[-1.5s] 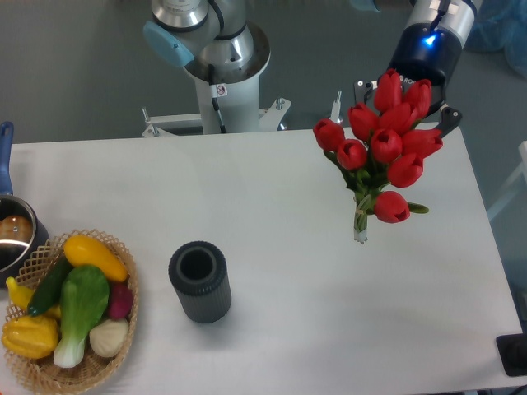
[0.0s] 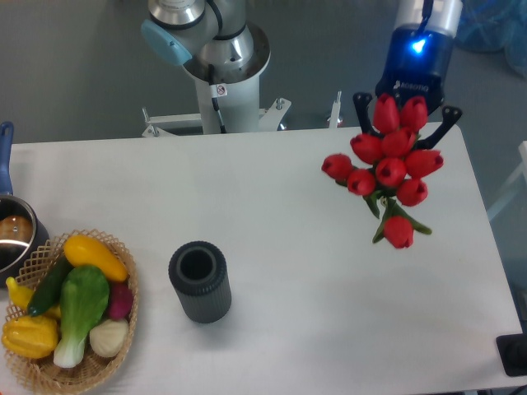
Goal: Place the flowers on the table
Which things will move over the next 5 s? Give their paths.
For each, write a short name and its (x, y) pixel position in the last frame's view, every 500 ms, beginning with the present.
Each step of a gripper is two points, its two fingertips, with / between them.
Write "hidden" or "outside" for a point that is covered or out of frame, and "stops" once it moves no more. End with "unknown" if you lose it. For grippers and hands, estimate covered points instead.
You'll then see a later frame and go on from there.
red tulip bouquet: (388, 165) (392, 186) (385, 206) (351, 225) (327, 241) (318, 250) (315, 254) (312, 256) stops
gripper: (403, 177)/(379, 172) (409, 178)/(387, 176) (400, 192)/(382, 188) (367, 222)/(351, 215) (336, 240)/(321, 231) (331, 248)/(316, 239) (323, 254)/(307, 244) (330, 262)/(300, 241) (351, 262)/(313, 239) (394, 261)/(343, 244) (409, 254)/(347, 241)

